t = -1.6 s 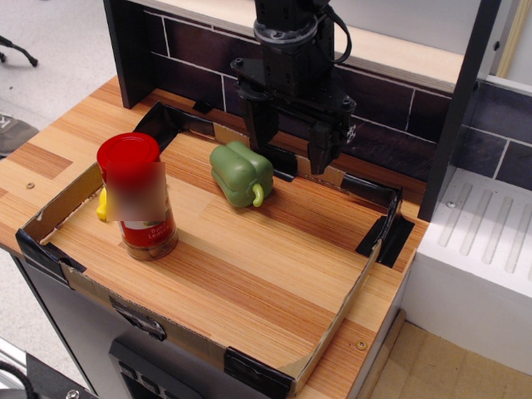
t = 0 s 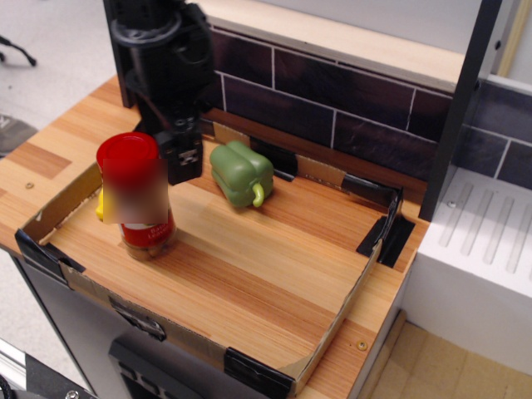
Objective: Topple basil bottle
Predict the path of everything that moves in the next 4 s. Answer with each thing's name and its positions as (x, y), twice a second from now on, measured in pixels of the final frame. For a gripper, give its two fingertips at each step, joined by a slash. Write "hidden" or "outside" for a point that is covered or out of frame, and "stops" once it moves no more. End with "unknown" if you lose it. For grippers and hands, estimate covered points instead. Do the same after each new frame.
basil bottle with red cap: (139, 197) (136, 199) (134, 202) (130, 203) (134, 201) (140, 203) (133, 235) (175, 254) (199, 263)
black robot gripper: (186, 180)/(158, 148) (162, 185)/(144, 151) (138, 191)/(130, 154) (119, 194)/(128, 156) (121, 195)/(137, 156) (149, 209)/(151, 166) (187, 254)/(176, 202) (234, 272)/(221, 220) (266, 278)/(244, 231)

